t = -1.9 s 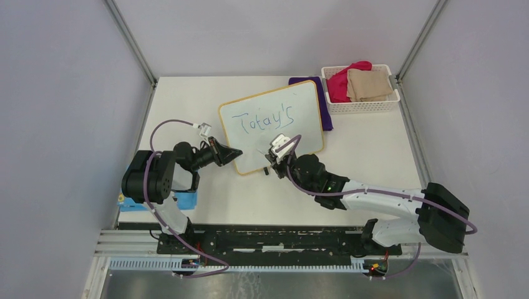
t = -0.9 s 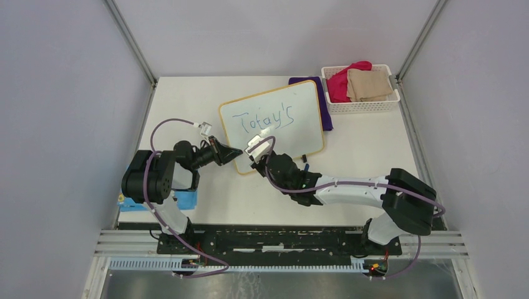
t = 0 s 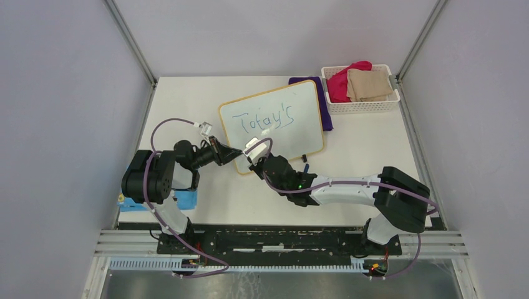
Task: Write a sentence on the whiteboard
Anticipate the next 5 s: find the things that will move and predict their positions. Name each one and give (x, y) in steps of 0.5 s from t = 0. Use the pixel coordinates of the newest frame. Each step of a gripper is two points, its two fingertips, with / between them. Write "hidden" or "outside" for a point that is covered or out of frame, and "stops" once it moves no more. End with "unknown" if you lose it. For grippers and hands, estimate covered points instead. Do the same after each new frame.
white marker pen: (249, 159) (252, 160) (255, 161) (254, 158) (255, 159) (255, 162) (252, 163) (252, 160) (260, 154) stops
robot's right gripper: (254, 155)/(256, 154) (257, 158)/(259, 157) (260, 158)/(262, 156) (259, 151)/(261, 150) (260, 153)/(261, 151) (261, 162)/(263, 160) (256, 165)/(257, 163) (257, 160)/(258, 159) (264, 149)/(266, 148) (263, 152)/(265, 151) (265, 155)/(267, 154)

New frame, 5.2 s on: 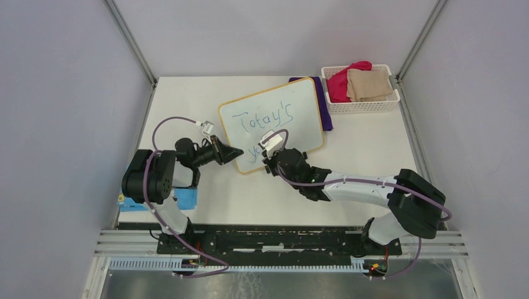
white marker pen: (265, 154) (266, 152) (264, 151) (267, 148) (268, 147) (268, 149) (271, 151) (273, 150) (272, 145) (273, 147) (277, 149)
robot's right gripper: (266, 154)/(268, 153) (267, 152)/(269, 151) (264, 150)/(266, 149) (265, 148)/(267, 146) (268, 145)/(269, 144) (268, 147)/(270, 146) (271, 153)/(273, 152) (273, 151)/(275, 149) (273, 144)/(275, 143) (273, 146)/(275, 144) (277, 149)/(279, 148)

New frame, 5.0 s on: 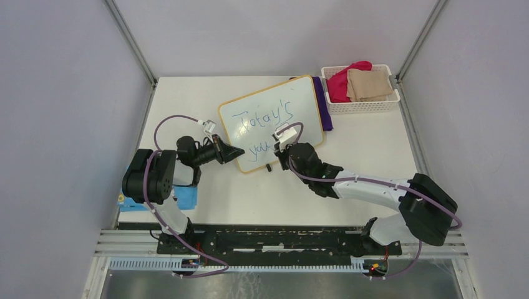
white marker pen: (278, 149) (277, 145) (277, 144) (279, 147) (282, 149) (281, 146) (283, 142) (287, 139) (292, 136) stops
robot's right gripper: (277, 149)/(279, 148) (277, 142)/(278, 141) (276, 142)/(278, 141) (279, 147)/(281, 146) (281, 149)/(283, 148) (280, 145)/(282, 144) (282, 141)/(284, 140) (297, 136)/(299, 135) (298, 135)/(300, 134) (293, 130)/(295, 129) (294, 131)/(296, 130)

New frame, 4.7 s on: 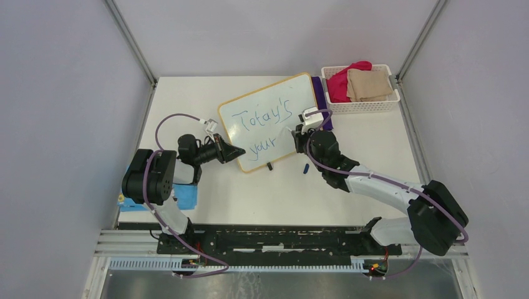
robot's right gripper: (294, 130)/(296, 130) (294, 131)/(297, 131) (297, 140)/(299, 139) (298, 140)/(300, 139) (295, 137)/(297, 137) (295, 140)/(297, 140) (299, 142)/(301, 142) (302, 137)/(304, 137) (302, 135)/(304, 134) (300, 132)/(302, 131) (301, 138)/(303, 138)

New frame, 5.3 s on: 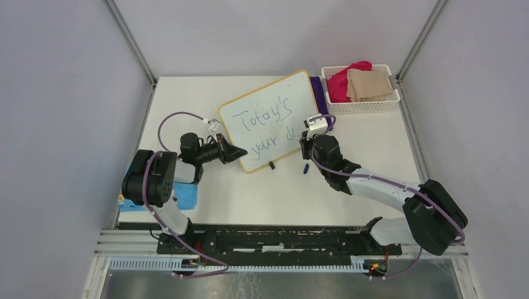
white marker pen: (303, 140) (303, 133) (303, 134) (304, 136) (306, 135) (305, 131) (306, 133) (308, 133) (310, 129) stops
robot's right gripper: (302, 139)/(304, 138) (302, 131)/(304, 131) (301, 131)/(303, 130) (303, 137)/(305, 136) (305, 134)/(307, 134) (304, 129)/(306, 128) (305, 131)/(307, 130) (308, 134)/(310, 134) (309, 123)/(312, 123) stops

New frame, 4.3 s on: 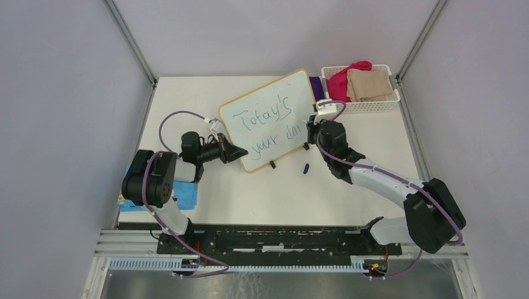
white marker pen: (310, 125) (310, 127) (310, 128) (310, 131) (310, 135) (307, 139) (302, 144) (317, 137) (322, 134) (321, 133) (318, 135)
robot's right gripper: (309, 123)/(311, 122) (308, 124)/(311, 123) (308, 126)/(310, 125) (309, 131)/(311, 130) (309, 135)/(311, 135) (307, 139)/(309, 139) (299, 144)/(300, 143) (315, 133)/(317, 132) (325, 139)/(327, 139) (318, 130)/(319, 130) (317, 133)/(319, 133)

